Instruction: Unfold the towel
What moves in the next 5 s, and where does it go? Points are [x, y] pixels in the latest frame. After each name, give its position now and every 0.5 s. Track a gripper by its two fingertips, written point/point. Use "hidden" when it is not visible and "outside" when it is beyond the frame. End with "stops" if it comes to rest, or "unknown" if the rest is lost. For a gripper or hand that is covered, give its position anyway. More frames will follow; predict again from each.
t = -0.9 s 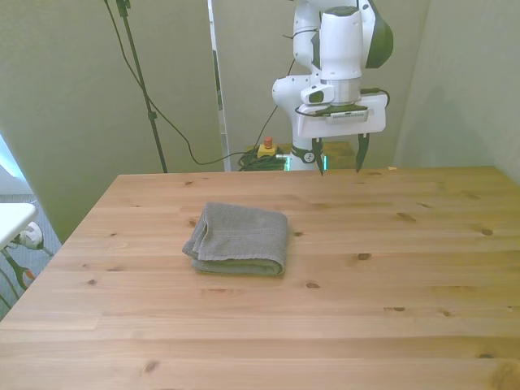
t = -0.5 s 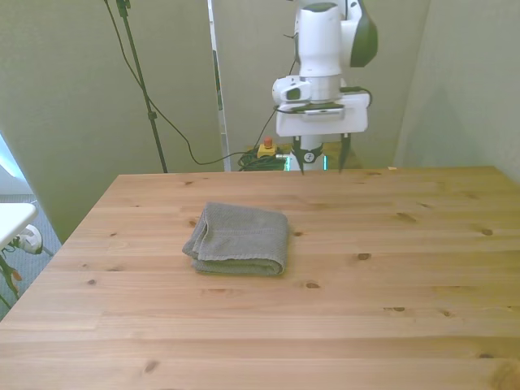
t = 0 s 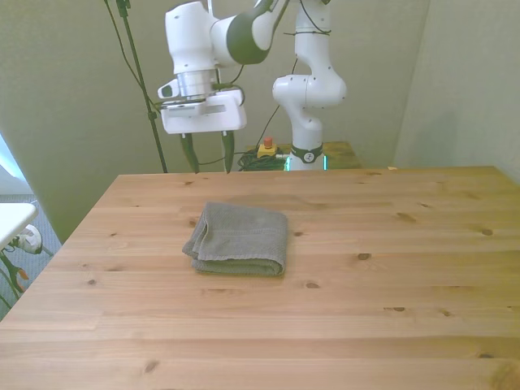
gray towel: [240, 238] [240, 238] [240, 238] [241, 238] [241, 238] [243, 236] [244, 233] [247, 230] [261, 233] [294, 235] [313, 236]
robot gripper: [197, 173]/[228, 173] [180, 214]/[210, 209] [201, 224]/[232, 219] [204, 223]/[228, 220] [209, 220]/[224, 219] [216, 211]/[223, 212] [221, 201]/[228, 202] [234, 195]/[240, 196] [292, 189]/[300, 189] [351, 201]/[358, 198] [374, 212]/[383, 208]

